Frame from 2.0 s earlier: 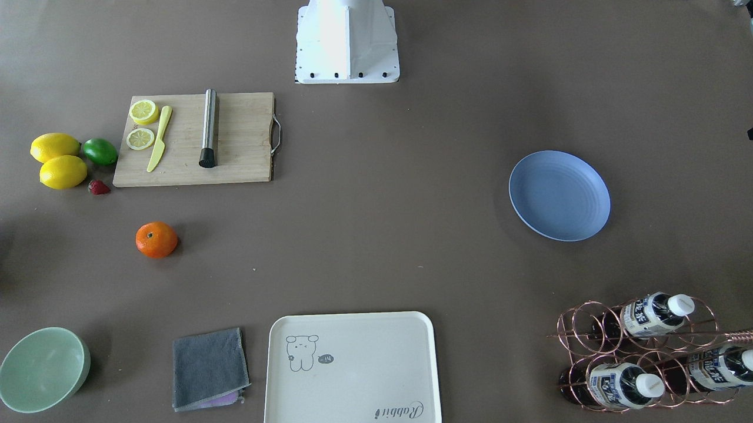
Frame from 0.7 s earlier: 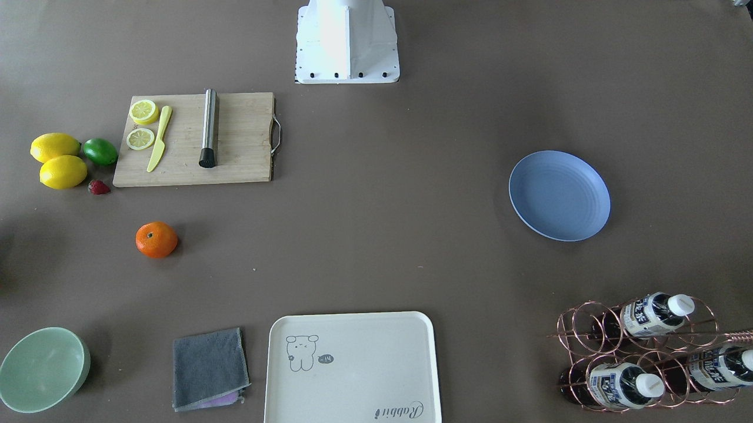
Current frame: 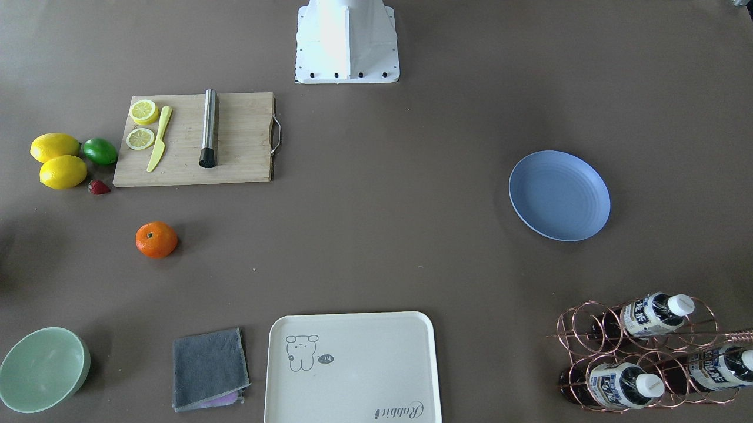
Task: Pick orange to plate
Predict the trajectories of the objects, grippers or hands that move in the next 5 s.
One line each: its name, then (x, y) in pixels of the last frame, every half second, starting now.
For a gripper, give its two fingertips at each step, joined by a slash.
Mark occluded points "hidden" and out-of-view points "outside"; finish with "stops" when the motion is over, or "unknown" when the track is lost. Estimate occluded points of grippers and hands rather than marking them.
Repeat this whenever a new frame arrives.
blue plate: (560, 196) (560, 196) (560, 196) (560, 196) (548, 192) (532, 186) (493, 188) (442, 193) (395, 195) (349, 198) (338, 199)
robot's left gripper: outside (744, 192)/(699, 180) (663, 200)/(627, 191) (626, 199)/(596, 190) (604, 196)/(590, 192) (577, 186)/(576, 186) (511, 191)/(510, 191) (411, 195)/(410, 195) (389, 192)/(388, 191) (404, 198)/(388, 195) (497, 202)/(457, 195)
robot's right gripper: outside outside outside outside outside outside outside outside outside (7, 205)/outside (63, 228)/(9, 228)

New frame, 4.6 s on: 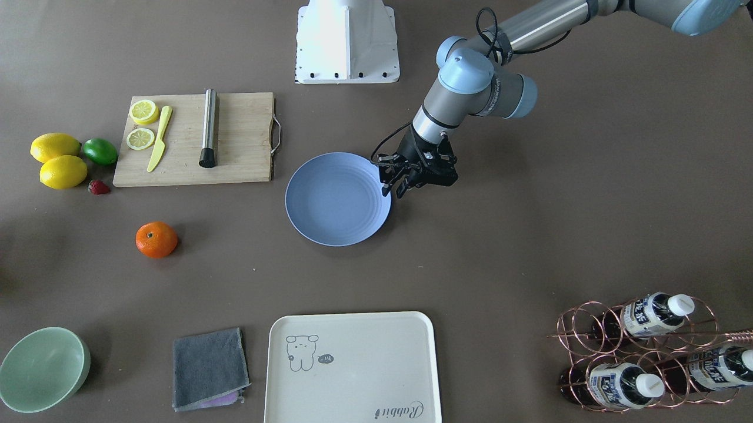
orange: (156, 240) (156, 240) (156, 240) (156, 240) (160, 239) (179, 237) (222, 233) (293, 220) (327, 207) (341, 201) (341, 201)
robot's left gripper: (420, 200)/(393, 196) (534, 204)/(492, 197) (693, 205)/(644, 194) (721, 184)/(676, 172) (720, 182)/(675, 168) (719, 181)/(675, 168) (719, 181)/(675, 167) (720, 177)/(676, 164) (721, 174)/(678, 162) (734, 171)/(690, 162) outside/(735, 155)
robot's right gripper: (16, 211)/outside (80, 232)/(28, 231) (133, 239)/(83, 236) (158, 242)/(112, 238) (179, 245)/(136, 242) (185, 243)/(145, 240) (242, 237)/(209, 232) (332, 226)/(301, 216) (353, 213)/(323, 203) (364, 202)/(325, 192) (295, 227)/(248, 217)

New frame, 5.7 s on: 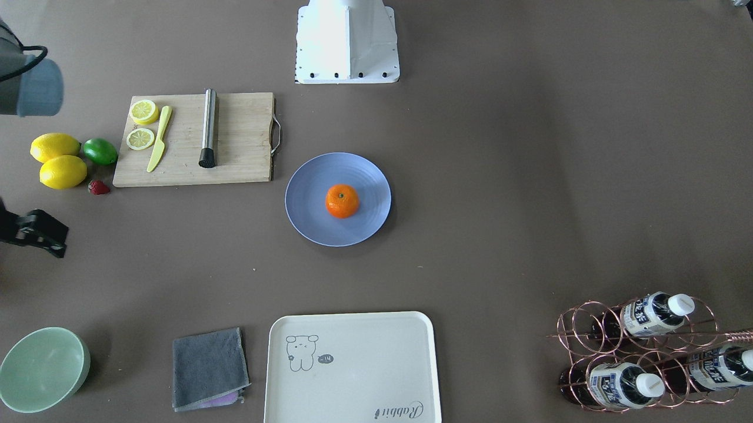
robot's right gripper: (49, 248)/outside outside outside outside outside outside outside outside stops

